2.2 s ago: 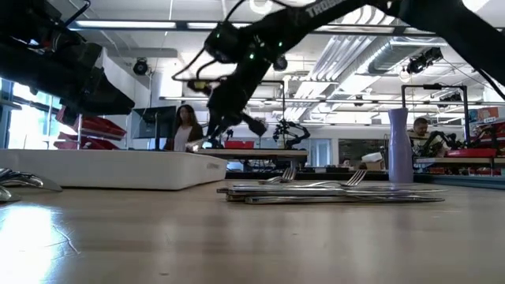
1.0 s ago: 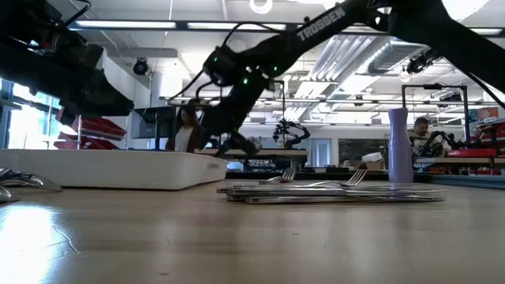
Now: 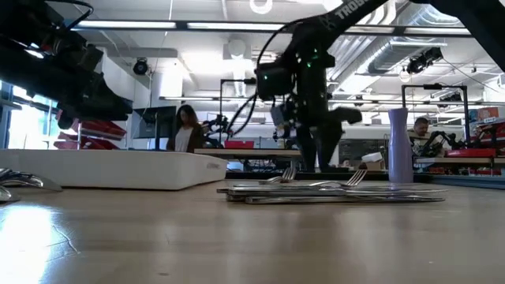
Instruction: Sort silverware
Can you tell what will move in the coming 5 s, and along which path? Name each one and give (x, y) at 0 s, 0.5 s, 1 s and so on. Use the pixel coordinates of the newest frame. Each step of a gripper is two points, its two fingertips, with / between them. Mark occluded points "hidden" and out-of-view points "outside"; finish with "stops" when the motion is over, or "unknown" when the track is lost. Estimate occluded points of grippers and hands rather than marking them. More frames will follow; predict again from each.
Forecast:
silver fork: (335, 182) (328, 179) (304, 160) (226, 121) (192, 141) hidden hidden hidden hidden hidden hidden
robot's right gripper: (323, 171)/(312, 172) (333, 195)/(327, 194) (299, 156)/(299, 156) (221, 111)/(221, 111) (201, 152)/(201, 152) (204, 156)/(203, 156) (214, 149)/(206, 144) (250, 118)/(243, 115) (289, 159)/(280, 159) (283, 172)/(273, 171) (279, 178)/(275, 178)

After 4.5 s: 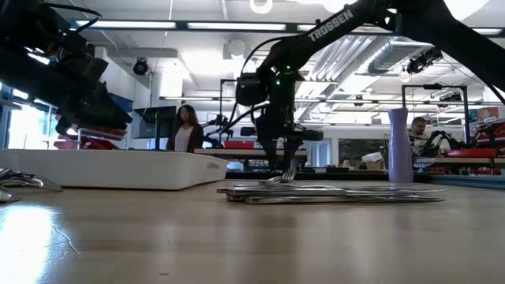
silver fork: (279, 178) (283, 178) (286, 178) (281, 167) (273, 172) (269, 177) stops
silver fork: (282, 179) (286, 179) (290, 179) (292, 180) (293, 180) (293, 180) (293, 180) (293, 180) (290, 174) (258, 139) (225, 145)
robot's right gripper: (283, 172)/(273, 171) (279, 178)/(275, 178) (286, 180)/(286, 180) (283, 169)/(283, 169) (247, 138)/(247, 138) (267, 145)/(267, 145) (301, 175)/(295, 174) (294, 180)/(284, 178) (293, 186)/(291, 186) (262, 138)/(262, 138) (221, 141)/(221, 141)

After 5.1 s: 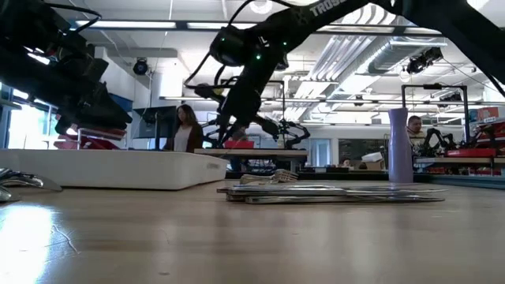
robot's right gripper: (220, 142)/(220, 142) (204, 117)/(204, 117) (266, 123)/(266, 123) (234, 134)/(234, 134) (206, 139)/(206, 139) (195, 143)/(195, 143) (197, 162)/(197, 162) (187, 154)/(187, 154) (207, 158)/(207, 158) (195, 173)/(195, 173) (196, 140)/(196, 140)

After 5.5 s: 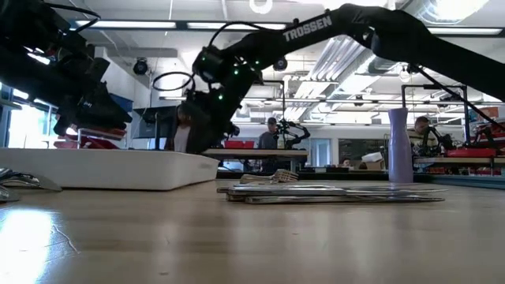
robot's right gripper: (190, 151)/(194, 152) (190, 158)/(202, 159) (191, 169)/(199, 170) (193, 171)/(197, 171) (195, 166)/(195, 166) (195, 152)/(195, 152) (186, 165)/(197, 167) (193, 168)/(194, 168) (187, 158)/(187, 158) (191, 159)/(194, 160) (179, 161)/(189, 166)

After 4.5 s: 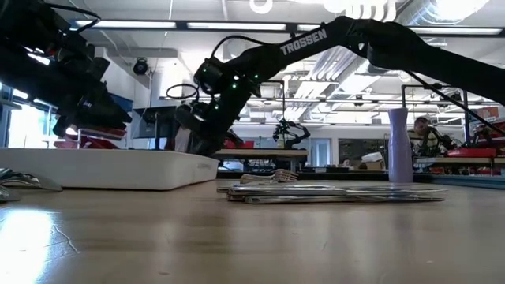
robot's right gripper: (191, 159)/(194, 160) (179, 161)/(189, 166) (189, 167)/(189, 167) (191, 141)/(191, 141) (194, 116)/(194, 116) (211, 116)/(211, 116) (200, 116)/(200, 116) (225, 140)/(225, 140) (210, 146)/(210, 146) (202, 147)/(211, 150) (205, 152)/(216, 155)

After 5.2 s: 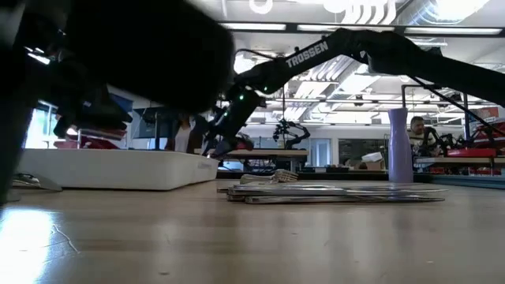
silver fork: (205, 161) (203, 159) (192, 111) (179, 28) (190, 10) (198, 16) (202, 22) (196, 27) (194, 27) (194, 32) (191, 32)
robot's left gripper: (128, 126)/(132, 121) (127, 126)/(132, 121) (130, 123)/(134, 118) (145, 54)/(145, 53) (164, 33)/(165, 32) (192, 41)/(202, 40) (204, 34)/(216, 44) (204, 31)/(204, 31) (202, 28)/(203, 28) (201, 30)/(207, 33) (202, 33)/(209, 36)
robot's right gripper: (202, 156)/(210, 158) (200, 154)/(201, 154) (180, 92)/(180, 92) (160, 1)/(160, 1) outside outside outside outside outside stops

